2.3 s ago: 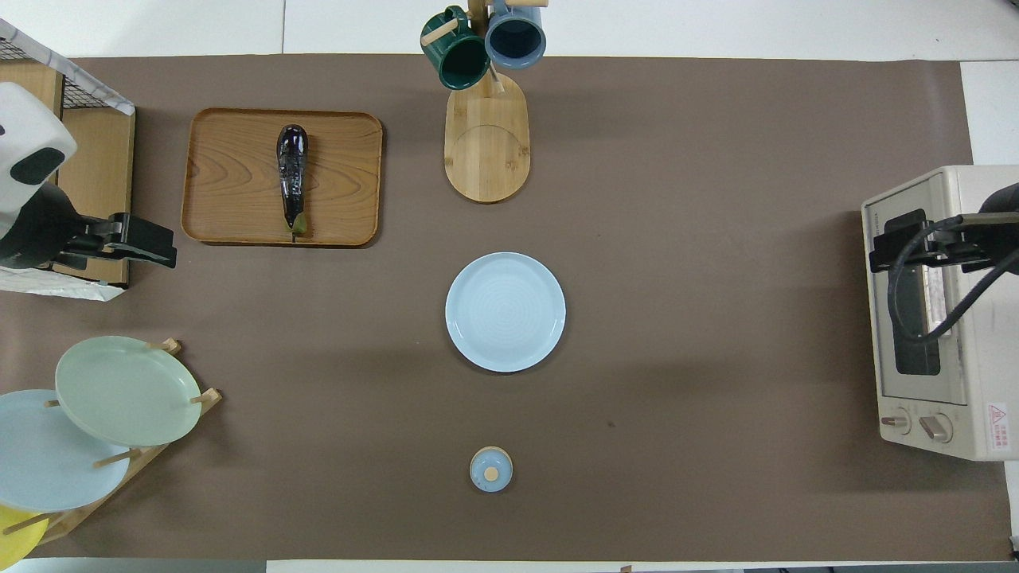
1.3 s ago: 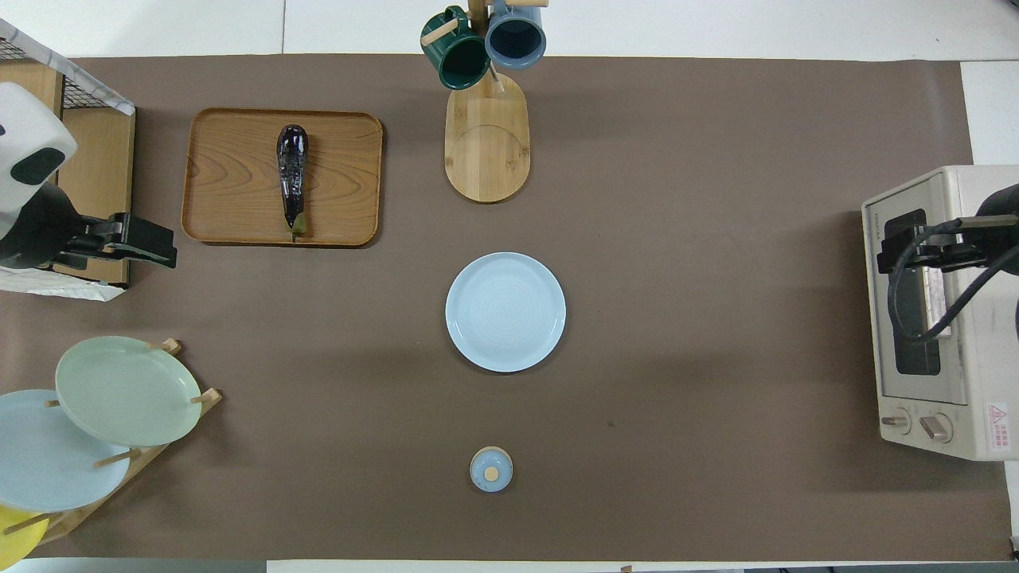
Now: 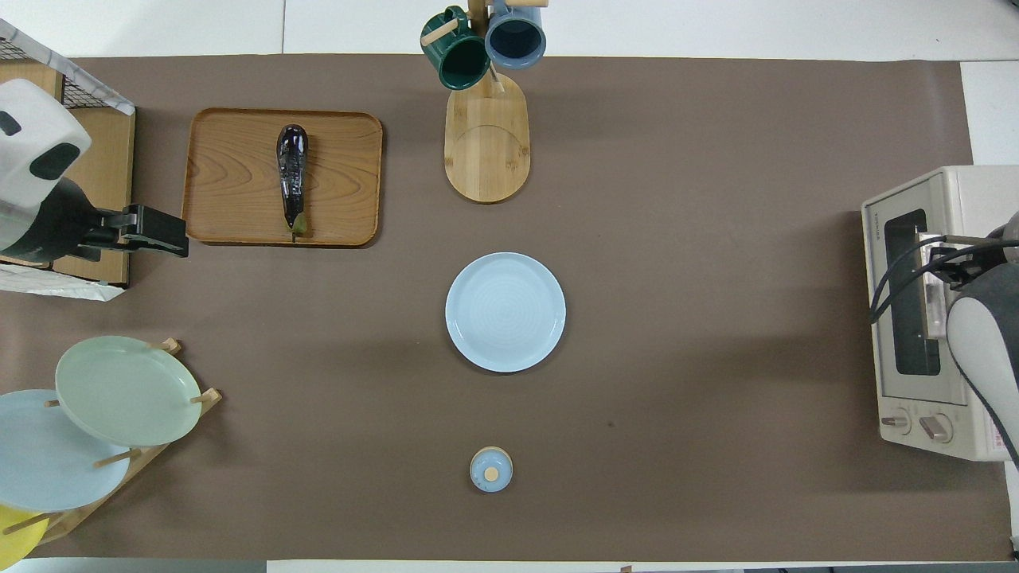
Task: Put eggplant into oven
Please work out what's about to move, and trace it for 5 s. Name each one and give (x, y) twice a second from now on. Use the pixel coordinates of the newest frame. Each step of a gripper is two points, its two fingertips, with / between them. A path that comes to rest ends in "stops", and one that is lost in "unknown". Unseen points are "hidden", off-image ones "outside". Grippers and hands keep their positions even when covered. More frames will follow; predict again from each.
oven door with glass window: (914, 291) (914, 291) (913, 291) (911, 291) (865, 294) (833, 298) stops
robot's left gripper: (175, 245)/(92, 249) (209, 251)/(129, 256) (210, 256)/(130, 260) (216, 255)/(137, 259) (255, 225)/(186, 230) (304, 204)/(244, 206) (316, 191)/(260, 190) (318, 188)/(264, 183) (319, 190)/(268, 183) (307, 191)/(276, 186) (299, 193)/(279, 191)
robot's right gripper: (962, 281)/(961, 281) (947, 272)/(947, 272) (940, 272)/(939, 272) (918, 275)/(917, 275) (825, 272)/(824, 272) (759, 270)/(758, 270) (741, 265)/(740, 265) (692, 254)/(683, 253) (718, 261)/(666, 253) stops

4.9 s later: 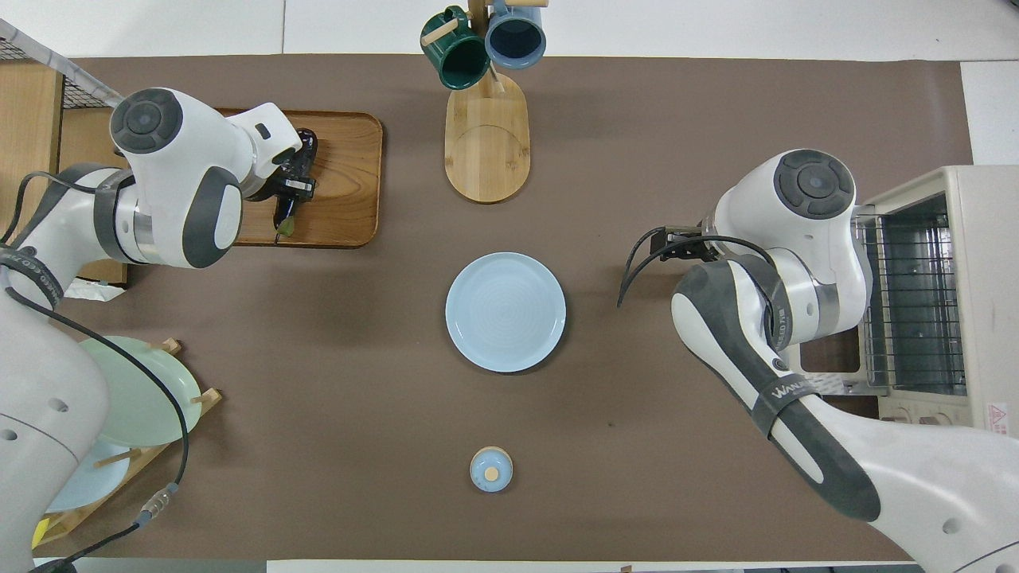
dark purple eggplant: (295, 181) (289, 198) (346, 233) (404, 266) (448, 301) (471, 320) (497, 335) (509, 335) stops
robot's left gripper: (299, 192)/(279, 188) (297, 212)/(273, 211) (355, 247)/(331, 247) (413, 272)/(388, 273) (460, 308)/(436, 308) (492, 330)/(468, 330) (513, 340)/(490, 340) (518, 333)/(497, 334) (518, 333)/(497, 334) (518, 307)/(459, 313) (426, 273)/(357, 278)
robot's right gripper: (723, 260)/(666, 254) (722, 260)/(665, 254) (722, 260)/(665, 254) (720, 260)/(663, 254) (741, 266)/(680, 262) (772, 268)/(707, 266) (791, 263)/(725, 262) (790, 264)/(723, 263) (786, 264)/(720, 264) (776, 263)/(710, 264) (682, 262)/(615, 266)

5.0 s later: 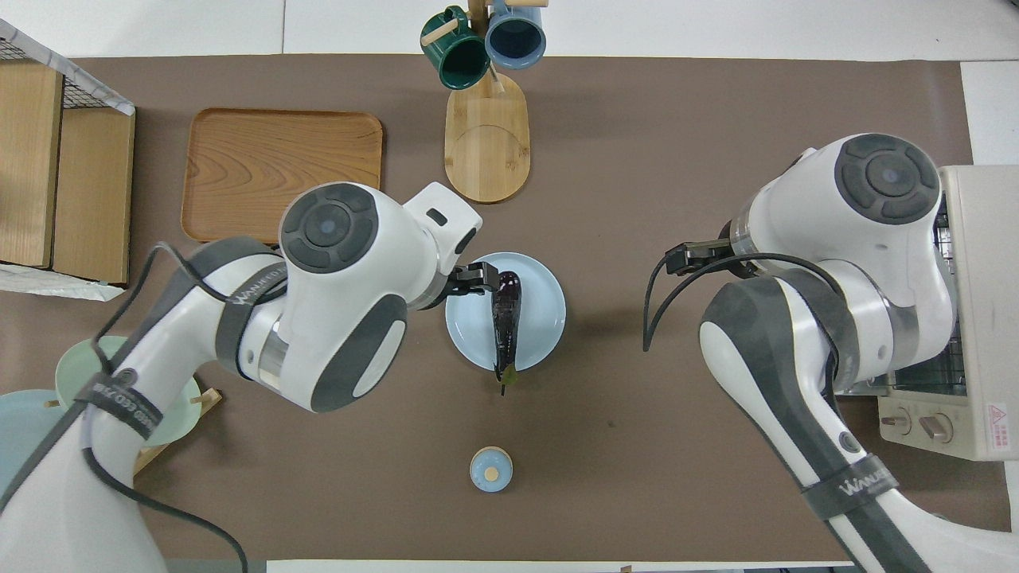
dark purple eggplant: (506, 328) (506, 328) (506, 328) (508, 331) (550, 325) (695, 283) (814, 288) hidden (918, 298) (912, 298) hidden
light blue plate: (505, 312) (505, 312) (504, 312) (506, 316) (546, 315) (695, 292) (828, 301) (907, 307) (925, 307) (920, 307) hidden
robot's left gripper: (429, 273)/(361, 278) (261, 278)/(185, 272) (204, 307)/(122, 300) (177, 294)/(87, 289) (177, 290)/(89, 286) (176, 287)/(88, 284) (176, 287)/(88, 284) (176, 282)/(88, 279) stops
robot's right gripper: (687, 261)/(620, 265) (518, 291)/(457, 294) (478, 312)/(424, 319) (457, 336)/(437, 339) (492, 325)/(490, 326) (646, 296)/(645, 296) (804, 316)/(802, 316) (854, 325)/(853, 326) (868, 326)/(866, 326) (873, 319)/(849, 328) (847, 284)/(821, 294)

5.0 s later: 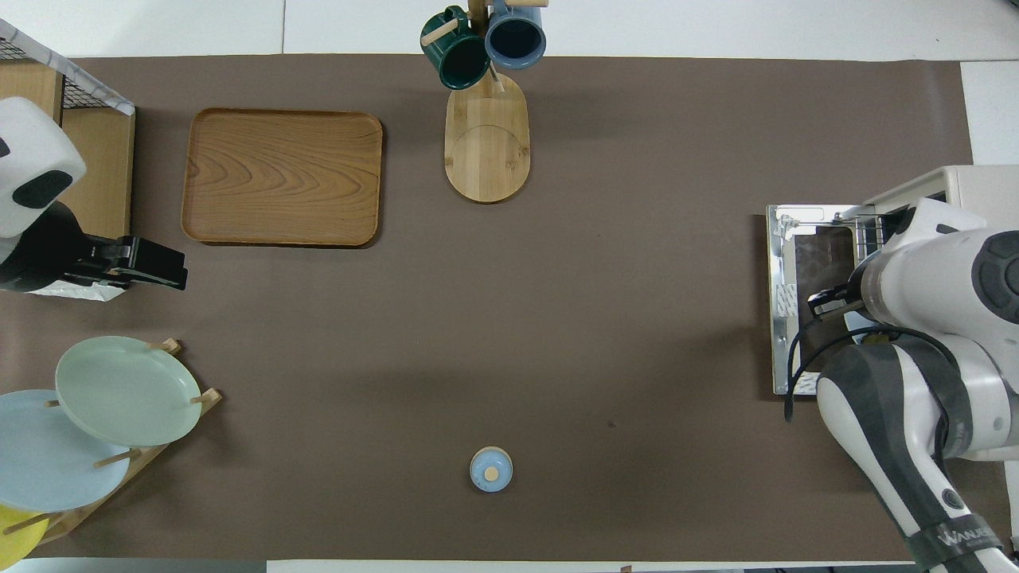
light blue plate: hidden (912, 309) (912, 309) (912, 309) (916, 308) (933, 307) hidden (966, 307) stops
oven door with glass window: (826, 299) (826, 299) (826, 299) (827, 299) (832, 297) (872, 292) (911, 291) stops
robot's right gripper: (851, 285)/(823, 295) (759, 290)/(758, 290) (748, 304)/(748, 304) (762, 303)/(761, 303) (772, 301)/(772, 302) (851, 294)/(850, 295) (944, 302)/(943, 303) (987, 283)/(947, 295) outside/(939, 290) (1017, 261)/(931, 279) outside/(945, 270)

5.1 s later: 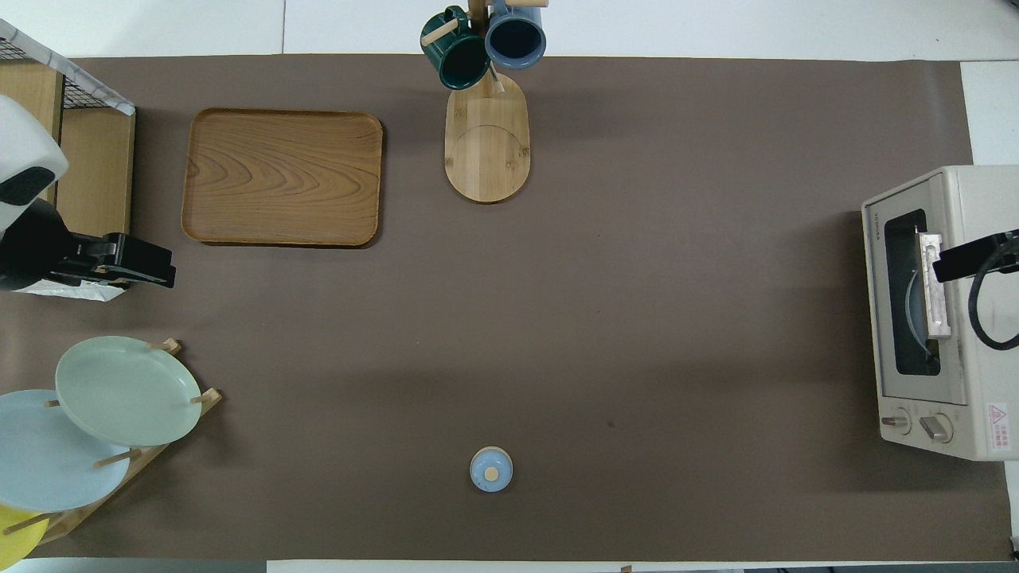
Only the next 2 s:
robot's right gripper: outside/(947, 269) outside/(937, 263) outside/(940, 262) (1017, 258)/(929, 271) (1013, 262)/(925, 275)

